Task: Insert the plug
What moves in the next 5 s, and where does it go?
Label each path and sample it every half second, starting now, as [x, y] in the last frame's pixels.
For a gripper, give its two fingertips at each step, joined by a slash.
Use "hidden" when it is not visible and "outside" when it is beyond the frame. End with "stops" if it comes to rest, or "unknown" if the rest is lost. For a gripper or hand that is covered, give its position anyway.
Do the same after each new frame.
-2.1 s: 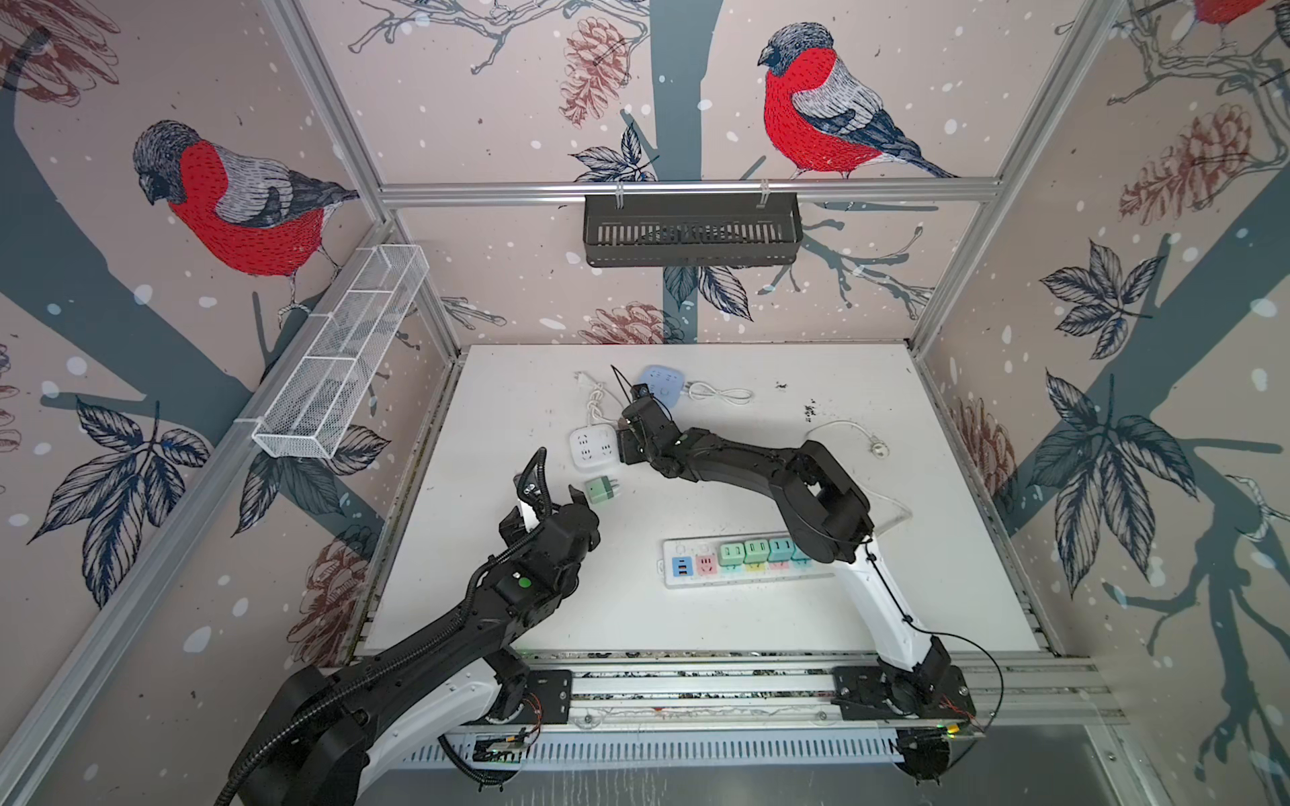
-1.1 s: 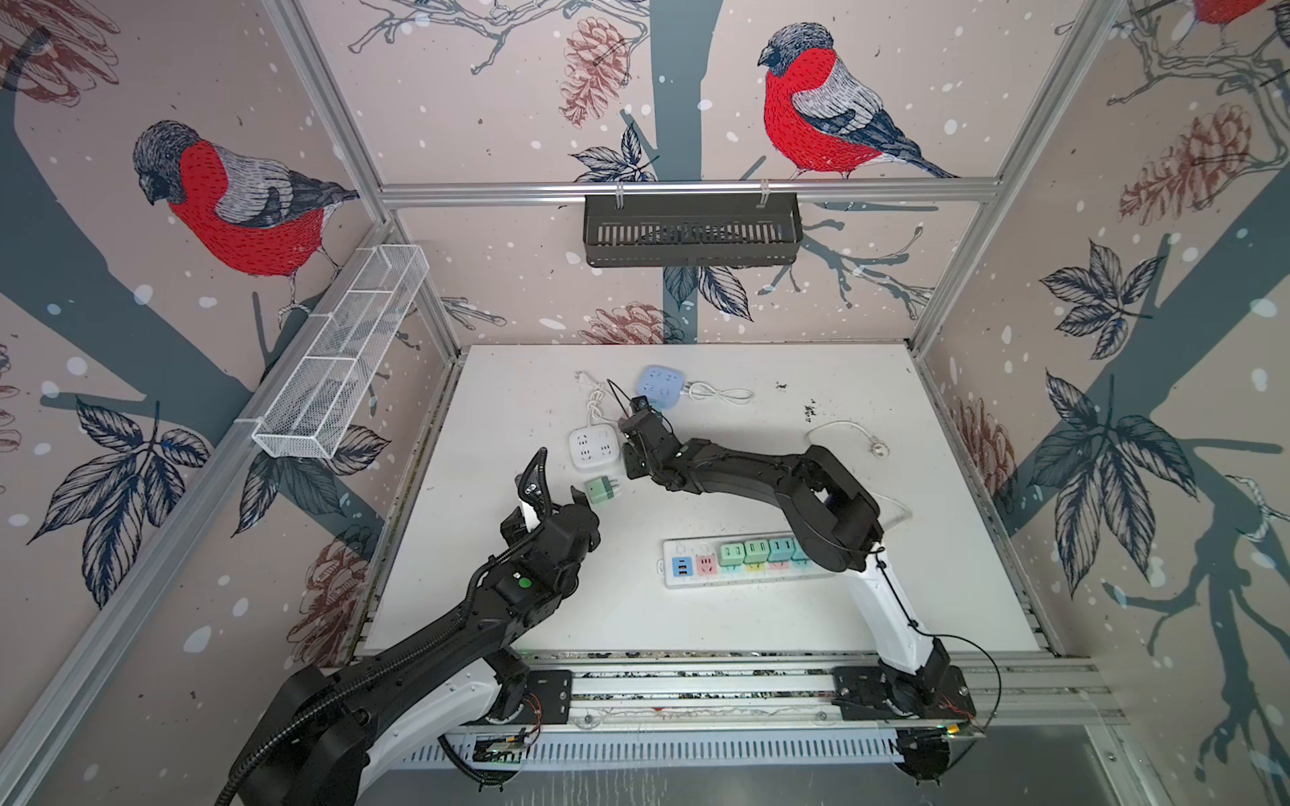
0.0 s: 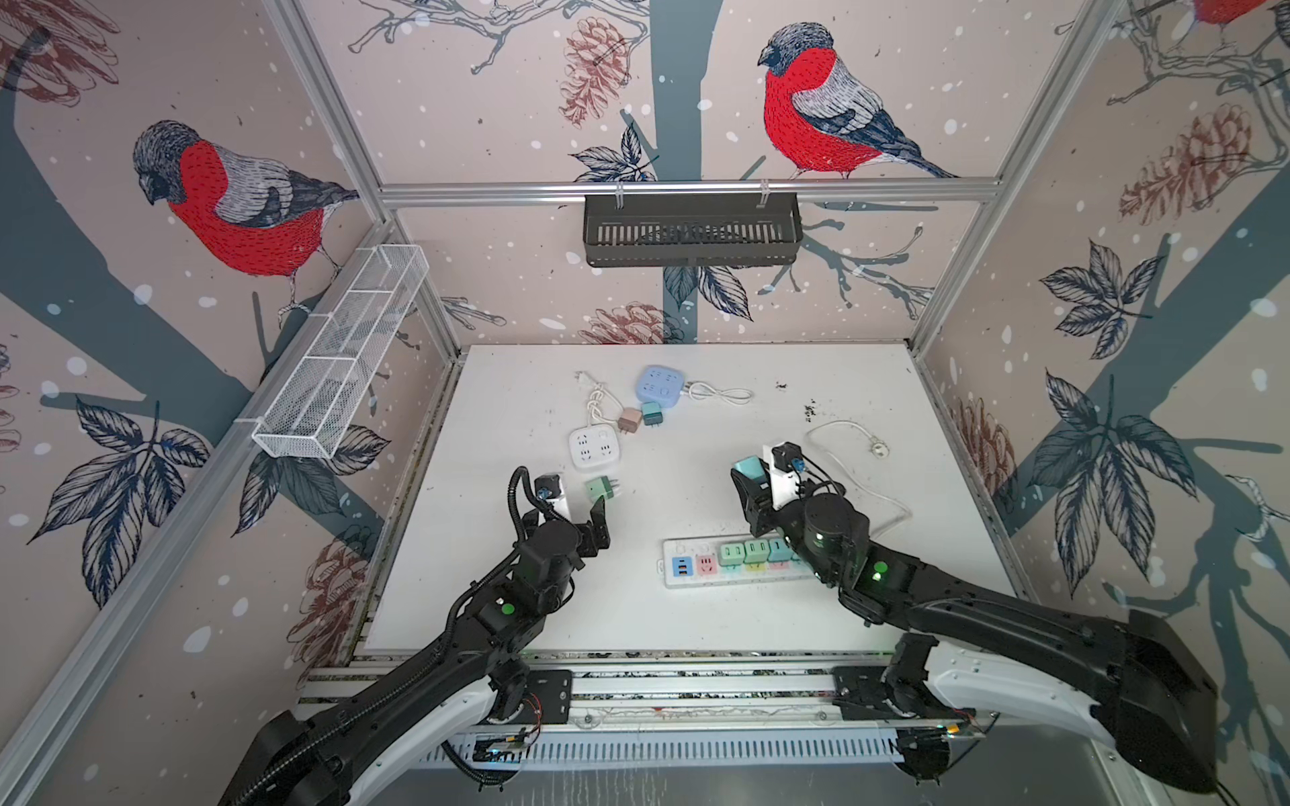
teal plug: [748, 469] [762, 483] [757, 495] [740, 513] [729, 520] [721, 523] [713, 521] [706, 517] [694, 506] hidden hidden
robot's left gripper: [554, 501]/[601, 499] [586, 484]/[626, 497] [634, 489]/[662, 512] [669, 503]/[692, 529] [681, 508]/[704, 534] [690, 507]/[712, 534] [701, 513]/[719, 537] [706, 516]/[717, 529] [700, 508]/[711, 520] [656, 506]/[668, 518] [669, 528]/[677, 544]
robot's right gripper: [732, 471]/[754, 461] [754, 490]/[775, 477] [742, 500]/[762, 482] [726, 521]/[742, 498] [715, 527]/[728, 503] [710, 533]/[722, 507] [701, 533]/[712, 508] [692, 533]/[702, 508] [689, 548]/[716, 492] [745, 516]/[790, 472] [819, 454]/[872, 453]

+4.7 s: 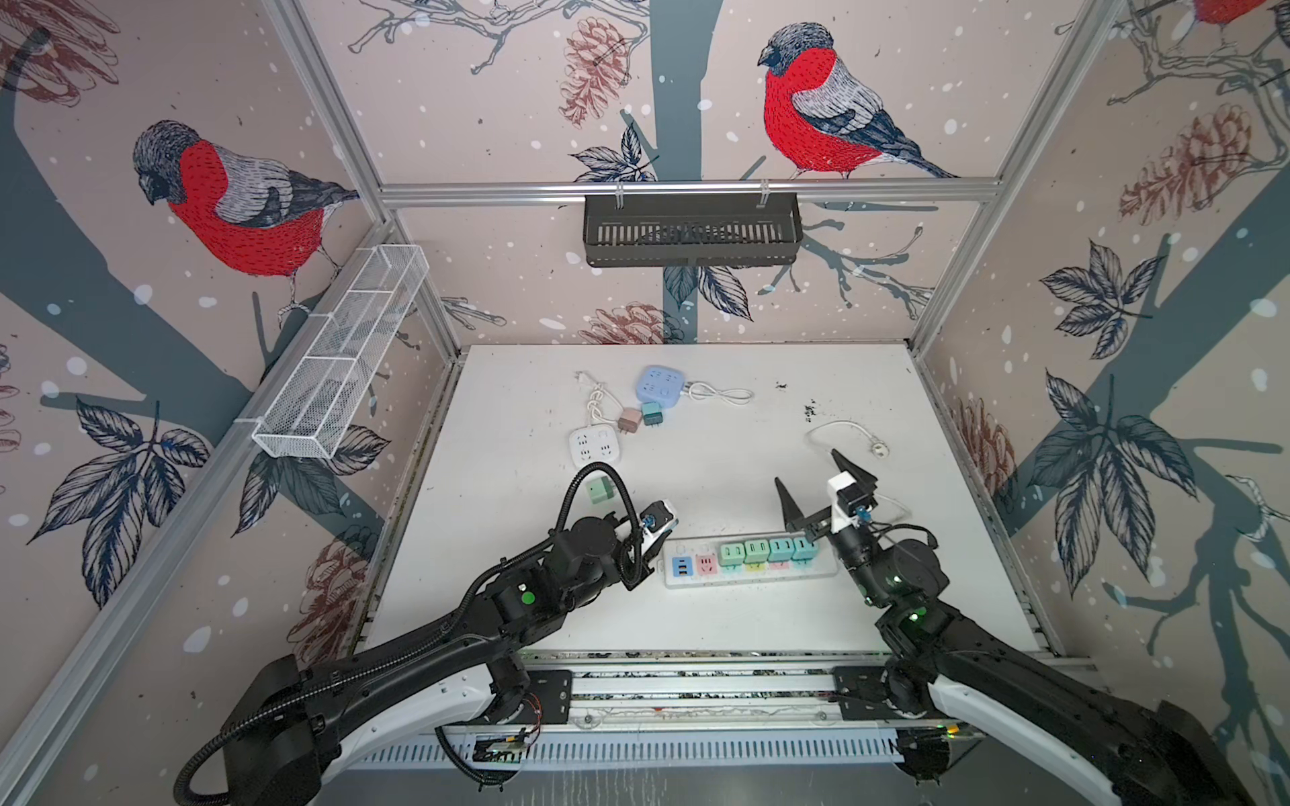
robot's left gripper: [659, 516]/[669, 530] [677, 530]/[683, 546] [686, 535]/[691, 551] [694, 536]/[699, 552] [708, 548]/[711, 565] [706, 550]/[709, 566] [707, 550]/[710, 567] [711, 547]/[715, 562] [716, 543]/[719, 559] [716, 545]/[719, 560] [713, 510]/[726, 563]
robot's right gripper: [776, 480]/[829, 453] [828, 457]/[878, 462] [826, 457]/[873, 463] stops

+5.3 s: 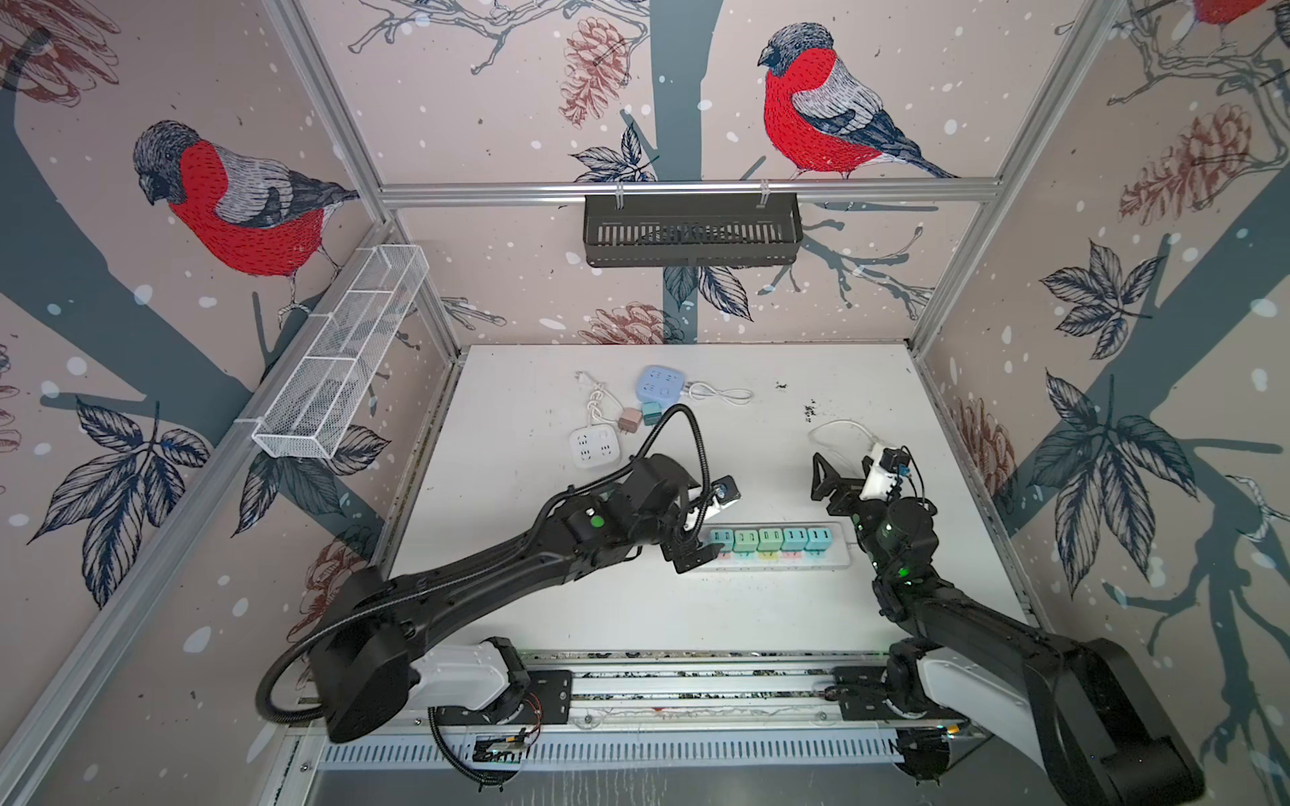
teal plug: [651, 413] [651, 413] [651, 413] [651, 413] [651, 413] [651, 417] [651, 420] [656, 440] stops
blue square socket: [659, 385] [659, 385] [659, 385] [659, 385] [659, 385] [671, 397] [683, 409] [703, 426] [707, 429] [707, 429] [722, 437]
robot's left gripper: [700, 489]/[721, 545] [586, 444]/[640, 456] [605, 407]/[657, 411] [619, 354]/[664, 358] [632, 344]/[672, 349] [649, 365]/[681, 367] [665, 391]/[695, 389] [683, 418]/[715, 417] [686, 378]/[720, 380] [694, 392]/[723, 396] [698, 427]/[723, 431]

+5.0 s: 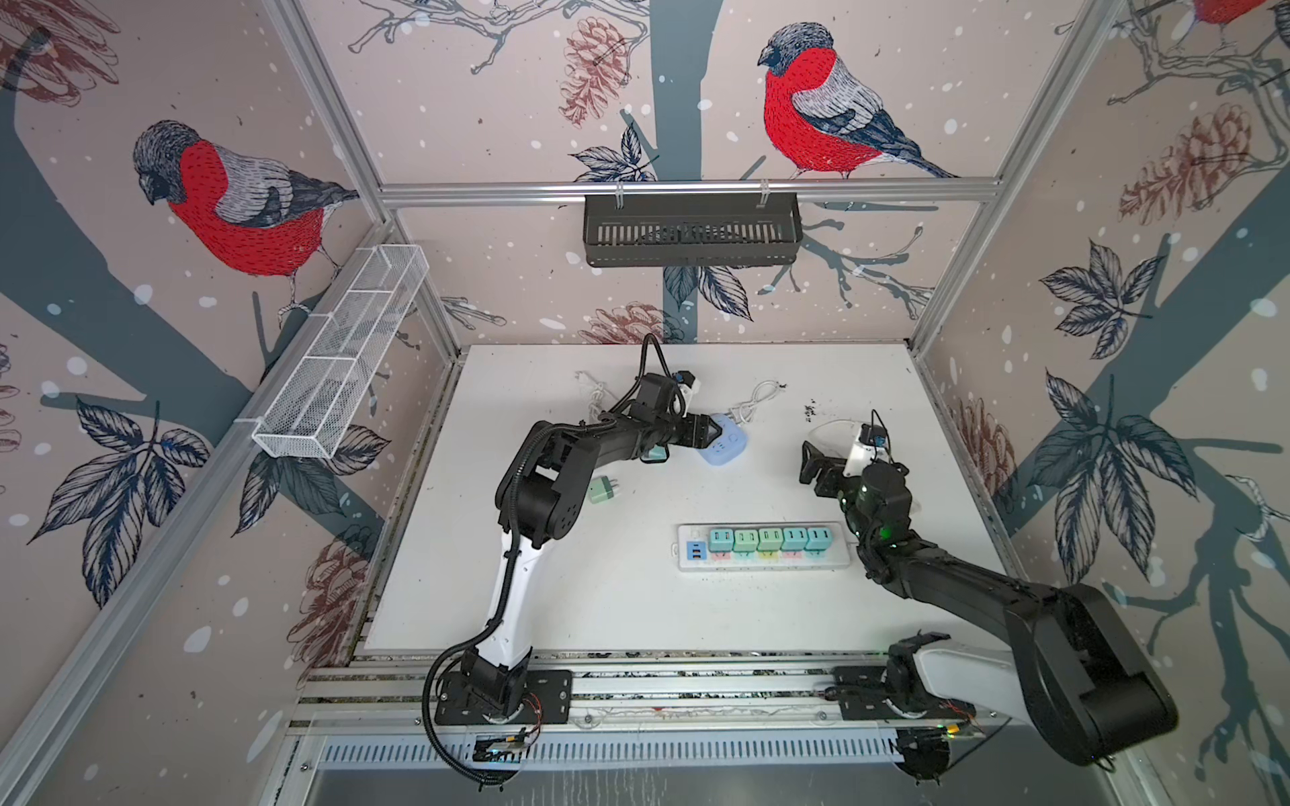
blue square socket: [722, 437] [736, 447] [732, 449] [722, 460] [716, 478] [716, 489] [716, 492] [716, 492] [716, 492] [716, 492] hidden
robot's left gripper: [698, 427]/[723, 431] [715, 447]/[737, 454] [639, 454]/[672, 467] [537, 501]/[586, 494] stops
robot's right gripper: [805, 444]/[852, 450] [778, 401]/[815, 409] [726, 404]/[753, 408] [688, 418]/[713, 416] [674, 453]/[703, 441] [675, 452]/[705, 438] [650, 444]/[678, 429] [639, 433]/[665, 420] [638, 442]/[665, 429] [645, 471]/[674, 453] [645, 499]/[675, 479]

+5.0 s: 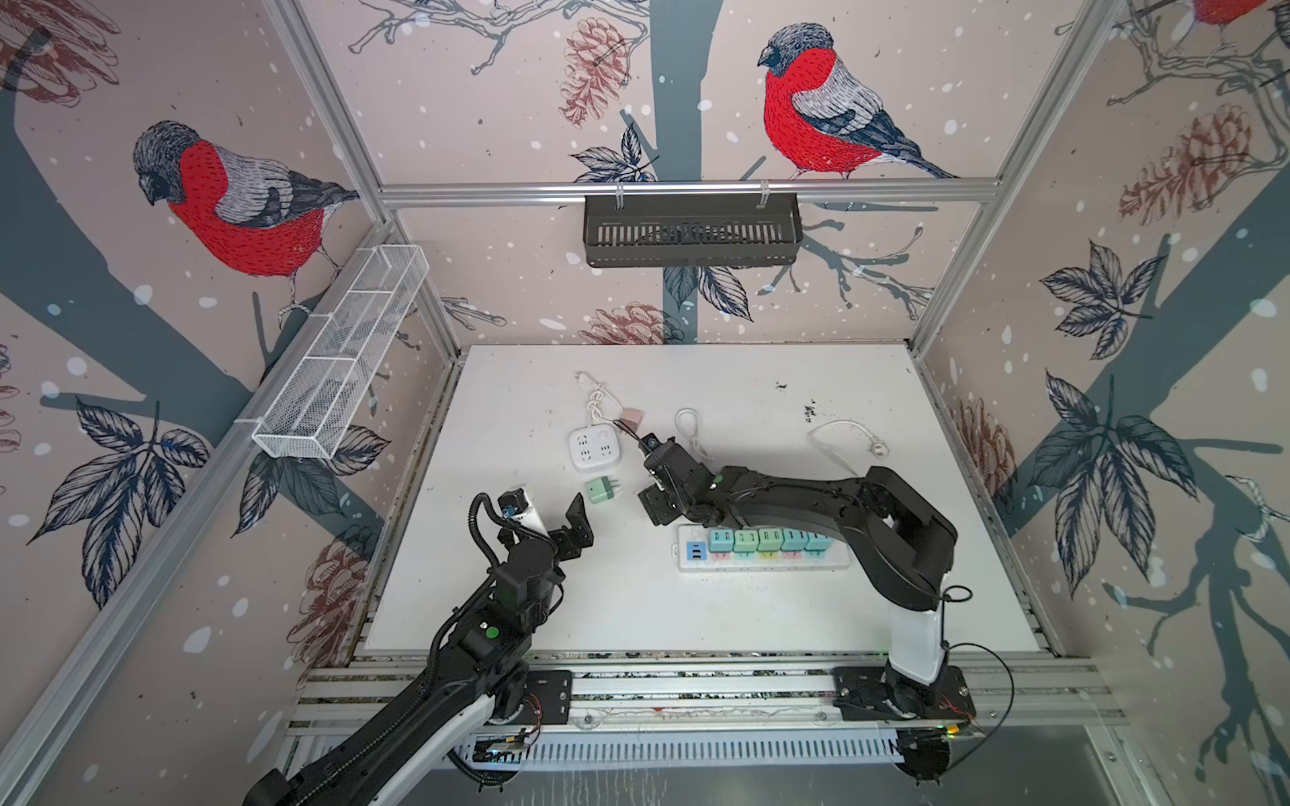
teal plug: hidden hidden hidden hidden [651, 455] [683, 463] [744, 484] [732, 494] [706, 506] stops
robot's left gripper: [532, 507]/[579, 496] [531, 506]/[579, 495] [531, 506]/[578, 495] [531, 508]/[579, 496] [532, 509]/[580, 498] [546, 497]/[593, 491] [607, 478]/[642, 496] [663, 489]/[690, 524] [676, 489]/[704, 522] [702, 500]/[717, 519] [699, 502]/[709, 514]
robot's right gripper: [645, 499]/[675, 479] [639, 495]/[670, 480] [626, 464]/[657, 452] [634, 467]/[659, 456] [643, 472]/[661, 463] [675, 472]/[693, 459] [731, 491]/[750, 474] [722, 503]/[739, 482] [698, 517]/[711, 492] [690, 527]/[702, 502] [692, 531]/[727, 476]

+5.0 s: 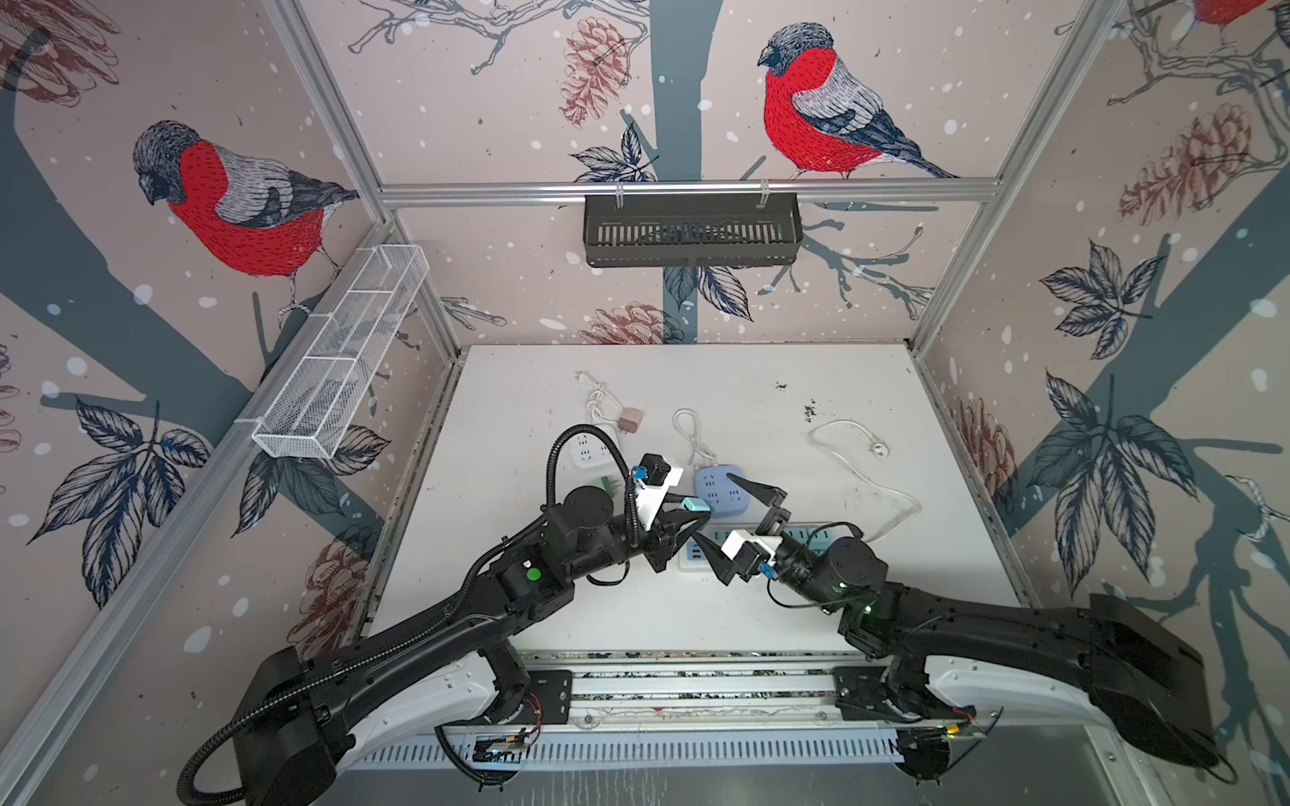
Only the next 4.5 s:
blue square socket: [722, 490] [722, 490] [722, 490] [722, 490] [722, 492] [722, 492] [722, 492] [714, 494] [694, 497] [682, 496]
robot's left gripper: [699, 502]/[709, 514] [673, 499]/[684, 513] [689, 503]/[697, 519] [703, 479]/[711, 494] [726, 472]/[732, 486] [730, 487]/[734, 500] [743, 482]/[747, 496] [737, 484]/[741, 498] [707, 485]/[712, 498] [695, 481]/[699, 494]
robot's right gripper: [692, 530]/[727, 476] [771, 479]/[825, 454] [845, 461]/[895, 472] [853, 461]/[895, 480] [835, 459]/[881, 473] [842, 447]/[879, 461] [786, 453]/[814, 458] [746, 479]/[762, 479] [704, 473]/[719, 472] [691, 454]/[706, 454]

